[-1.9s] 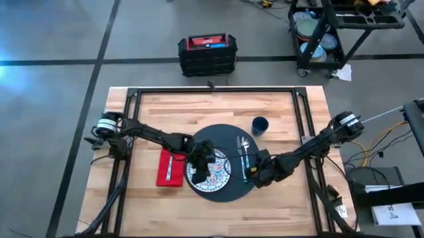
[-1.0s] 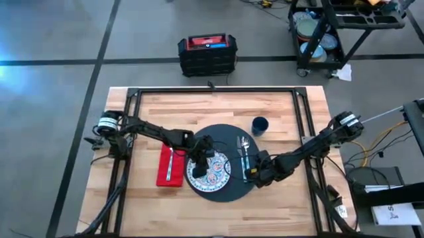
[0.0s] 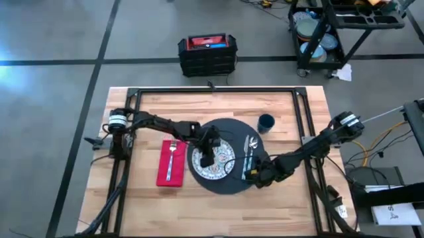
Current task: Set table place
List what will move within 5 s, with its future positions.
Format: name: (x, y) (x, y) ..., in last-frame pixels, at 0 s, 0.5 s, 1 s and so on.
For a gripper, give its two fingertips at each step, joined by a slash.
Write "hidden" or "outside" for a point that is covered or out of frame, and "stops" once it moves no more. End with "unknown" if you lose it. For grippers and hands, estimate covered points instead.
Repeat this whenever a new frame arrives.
dark round placemat: (226, 156) (230, 153) (230, 152) (230, 151) (230, 154) (230, 157) (229, 157) (228, 163) (227, 167) stops
patterned plate: (213, 159) (217, 154) (217, 151) (217, 150) (217, 155) (217, 160) (217, 161) (216, 166) (214, 171) stops
table knife: (246, 157) (248, 157) (249, 157) (249, 157) (250, 157) (250, 157) (249, 158) (248, 162) (247, 166) stops
left gripper: (219, 144)/(219, 141) (222, 141)/(222, 138) (215, 132)/(215, 130) (209, 127)/(209, 124) (205, 133)/(206, 131) (201, 138)/(203, 136) (201, 140)/(202, 138) (199, 145)/(201, 143) (196, 146)/(198, 144) (191, 137)/(192, 135) (179, 137)/(179, 135)
right gripper: (248, 178)/(247, 175) (247, 178)/(246, 175) (243, 177)/(242, 174) (240, 177)/(239, 174) (239, 179)/(239, 176) (242, 180)/(242, 176) (249, 177)/(248, 174) (250, 181)/(249, 178) (254, 178)/(254, 175) (265, 155)/(265, 153) (284, 115)/(284, 113)

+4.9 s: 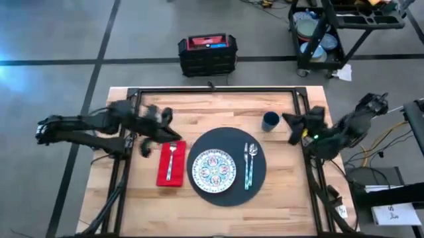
left gripper: (182, 139)/(182, 137) (168, 129)/(168, 127) (165, 142)/(165, 140) (165, 147)/(165, 145) (166, 151)/(166, 149) (163, 151)/(163, 149) (165, 150)/(165, 148) (165, 147)/(165, 145) (167, 140)/(167, 138) stops
right gripper: (282, 116)/(282, 114) (289, 114)/(289, 112) (286, 126)/(286, 124) (283, 129)/(283, 127) (277, 134)/(277, 132) (274, 137)/(274, 135) (275, 136)/(275, 134) (276, 133)/(276, 131) (276, 130)/(276, 128) (270, 132)/(270, 130) (265, 132)/(265, 130)

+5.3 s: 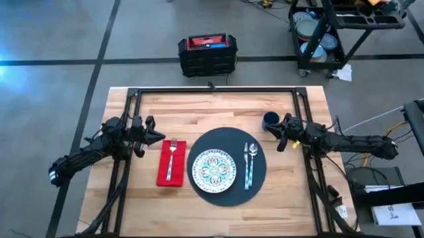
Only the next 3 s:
left gripper: (166, 138)/(166, 136) (163, 134)/(163, 132) (162, 127)/(162, 125) stops

